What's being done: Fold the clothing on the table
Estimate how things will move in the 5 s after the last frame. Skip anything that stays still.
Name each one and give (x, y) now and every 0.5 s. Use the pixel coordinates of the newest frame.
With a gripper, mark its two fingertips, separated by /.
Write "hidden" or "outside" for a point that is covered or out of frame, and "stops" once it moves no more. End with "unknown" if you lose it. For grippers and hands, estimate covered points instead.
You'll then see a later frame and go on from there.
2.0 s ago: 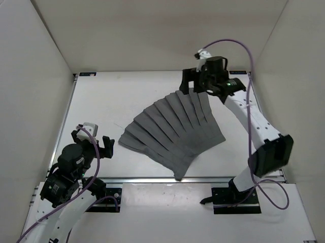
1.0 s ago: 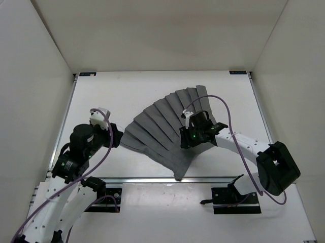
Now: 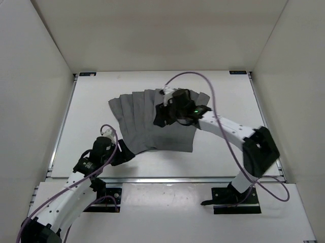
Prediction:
grey pleated skirt: (157, 120) (157, 120) (158, 119) (159, 118) (159, 115) (162, 89) (162, 115) (167, 129) (166, 136) (165, 141) (164, 138)
robot's left gripper: (125, 158)/(134, 155) (118, 160)/(128, 154) (124, 154)/(131, 148) (126, 139)/(126, 139) (124, 130)/(124, 130) (120, 74)/(120, 74) (128, 149)/(128, 149) (129, 154)/(129, 154) (125, 143)/(125, 143) (125, 138)/(125, 138) (128, 124)/(128, 124)
robot's right gripper: (155, 123)/(161, 119) (186, 149)/(195, 148) (184, 149)/(188, 149) (190, 135)/(190, 135) (193, 126)/(193, 126) (194, 74)/(194, 74) (192, 135)/(192, 135) (198, 155)/(198, 155) (209, 144)/(209, 144) (206, 136)/(206, 136) (196, 123)/(199, 124)

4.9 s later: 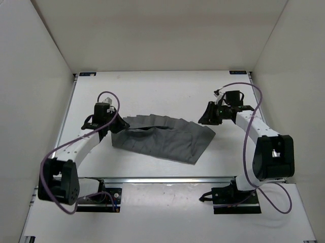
grey pleated skirt: (164, 138) (164, 138) (164, 138) (164, 138) (164, 135) (165, 127) (170, 128) (169, 127) (170, 122) stops
robot's left gripper: (128, 125)/(128, 125) (124, 124)/(132, 119) (126, 120)/(135, 117) (131, 117)/(139, 114) (138, 112)/(138, 112) (131, 109)/(131, 109) (126, 112)/(126, 112) (130, 102)/(130, 102) (132, 97)/(138, 94) (118, 112)/(127, 106) (120, 137)/(129, 130)
robot's right gripper: (199, 122)/(201, 122) (188, 128)/(192, 129) (188, 134)/(192, 134) (187, 136)/(191, 136) (188, 137)/(188, 137) (196, 121)/(196, 121) (205, 120)/(205, 120) (201, 112)/(201, 112) (195, 101)/(201, 102) (201, 110)/(207, 111) (203, 131)/(204, 131)

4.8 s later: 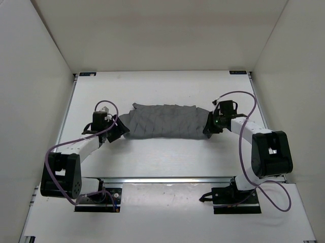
grey pleated skirt: (170, 122) (170, 122) (172, 122) (177, 123) (184, 127) (186, 127) (186, 127) (187, 128) (192, 118) (194, 123) (194, 124)
robot's left gripper: (120, 136)/(129, 130) (123, 137)/(131, 131) (122, 120)/(122, 120) (161, 104)/(162, 104) (191, 122)/(191, 122) (195, 125)/(196, 126) (193, 124)/(194, 125) (200, 138)/(200, 138) (202, 104)/(203, 104) (194, 143)/(198, 145) (198, 115)/(203, 117)
robot's right gripper: (204, 131)/(204, 131) (203, 133)/(203, 133) (196, 136)/(196, 136) (196, 136)/(196, 136) (197, 136)/(197, 136) (197, 135)/(197, 135) (198, 136)/(198, 136) (199, 137)/(199, 137) (199, 137)/(199, 137) (200, 137)/(200, 137) (201, 138)/(202, 139)

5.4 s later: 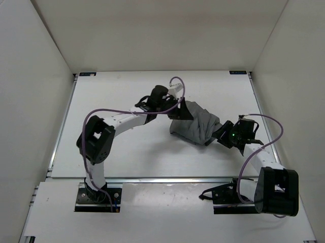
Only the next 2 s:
grey pleated skirt: (195, 124) (195, 125) (196, 126) (188, 124) (179, 122)
robot's left gripper: (186, 117)/(193, 118) (185, 119)/(189, 119) (183, 123)/(186, 122) (171, 130)/(173, 130) (159, 113)/(170, 110)
robot's right gripper: (212, 135)/(216, 139) (198, 122)/(198, 122) (197, 116)/(197, 116) (197, 132)/(197, 132) (193, 111)/(193, 111)

